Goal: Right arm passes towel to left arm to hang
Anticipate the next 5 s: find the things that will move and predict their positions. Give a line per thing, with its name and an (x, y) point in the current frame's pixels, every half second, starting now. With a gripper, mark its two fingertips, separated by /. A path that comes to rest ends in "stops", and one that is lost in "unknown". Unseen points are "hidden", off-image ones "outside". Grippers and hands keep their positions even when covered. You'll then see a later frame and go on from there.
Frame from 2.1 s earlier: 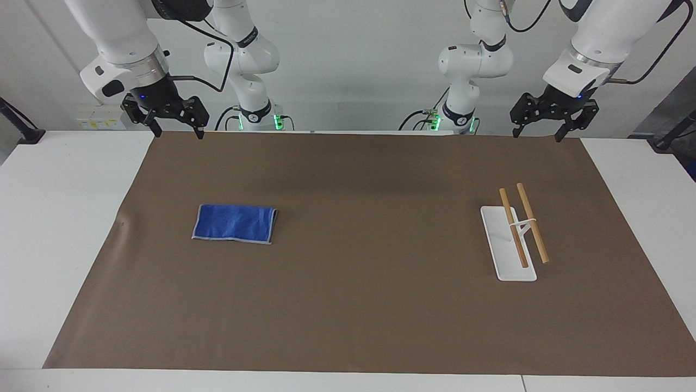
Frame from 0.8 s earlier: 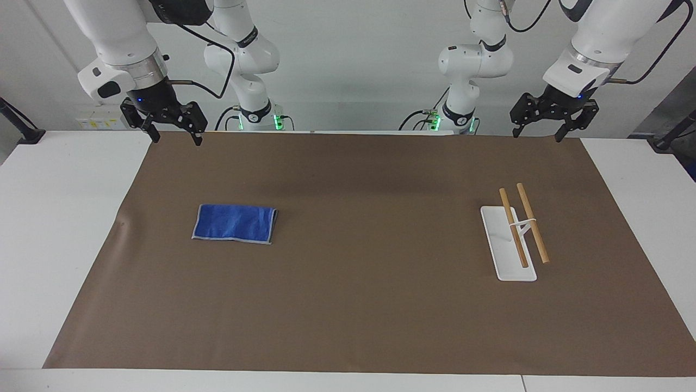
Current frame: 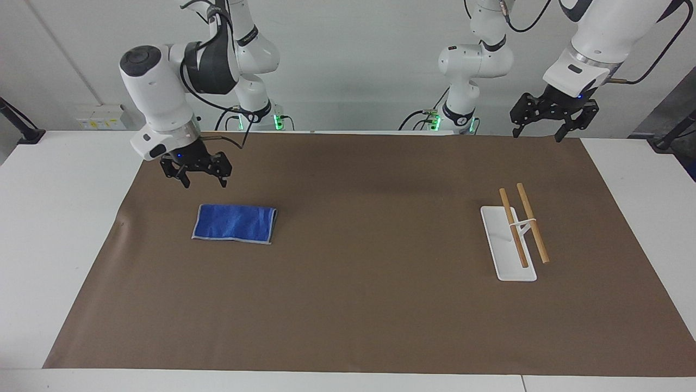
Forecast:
blue towel: (234, 223) (234, 223) (234, 223) (234, 223) (238, 226) (256, 226) (282, 219) (315, 203) (355, 172) (360, 163) (369, 147)
robot's left gripper: (517, 135)/(556, 138) (517, 135)/(556, 138) (517, 135)/(556, 138) (517, 135)/(556, 138) (517, 135)/(556, 138) (517, 135)/(556, 138) (517, 135)/(556, 138) (517, 135)/(556, 138) (500, 133)/(539, 137) (479, 147)/(512, 147) (449, 159)/(467, 152)
robot's right gripper: (196, 194)/(230, 193) (217, 220)/(246, 219) (220, 223)/(249, 222) (221, 225)/(249, 224) (232, 227)/(240, 227) (245, 222)/(247, 222) (280, 211)/(282, 211) (320, 192)/(321, 192) (344, 170)/(344, 169) (353, 158)/(353, 157) (359, 146)/(359, 145)

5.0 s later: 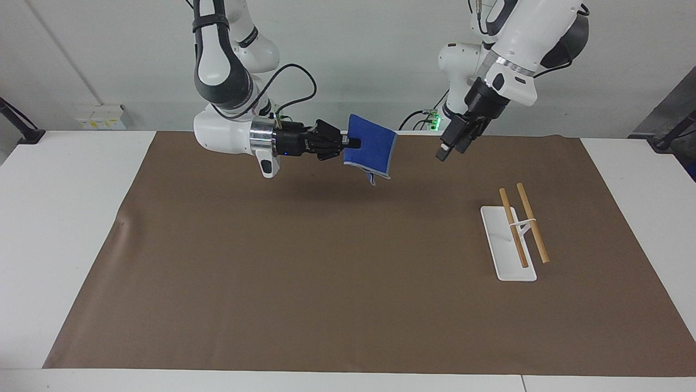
blue towel: (370, 146) (374, 143) (373, 143) (373, 143) (373, 144) (375, 146) (401, 166) (438, 183) (470, 198) (500, 213) (517, 217)
robot's left gripper: (444, 158)/(461, 151) (408, 150)/(416, 140) (396, 147)/(395, 136) (391, 148)/(387, 141) (390, 153)/(388, 149) (395, 155)/(395, 154) (413, 162)/(412, 162) (451, 177)/(450, 177) (491, 194)/(490, 194) (519, 208)/(518, 208) (543, 214)/(542, 213)
robot's right gripper: (359, 146)/(359, 145) (363, 142)/(363, 141) (363, 142)/(363, 141) (363, 142)/(363, 141) (363, 142)/(363, 142) (363, 143)/(363, 142) (358, 159)/(360, 147) (327, 180)/(345, 165) (276, 197)/(307, 190) (235, 185)/(271, 182) (207, 162)/(245, 162)

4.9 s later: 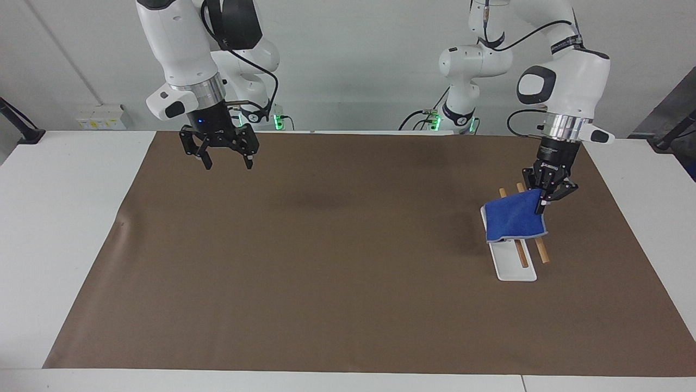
blue towel: (514, 217) (526, 220) (533, 221) (540, 222) (538, 224) (530, 230) (518, 233) stops
robot's left gripper: (540, 213)/(540, 212) (564, 216)/(564, 216) (579, 220)/(578, 220) (587, 221)/(587, 220) (602, 221)/(583, 217) (613, 219)/(573, 209) (620, 216)/(581, 204) (548, 225)/(532, 208) (500, 213)/(519, 205) (511, 190)/(545, 193) (533, 157)/(573, 161)
robot's right gripper: (210, 166)/(247, 166) (185, 144)/(223, 146) (150, 129)/(189, 133) (158, 136)/(197, 139) (157, 136)/(196, 139) (162, 145)/(201, 146) stops

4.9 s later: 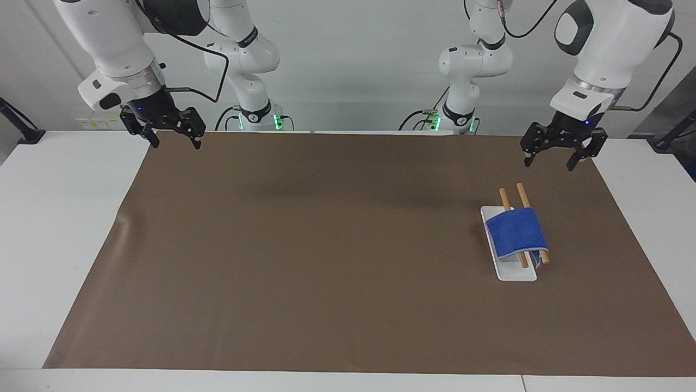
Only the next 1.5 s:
robot's left gripper: (530, 163)/(569, 166) (535, 152)/(576, 156) (532, 136)/(572, 139) (534, 131)/(574, 133)

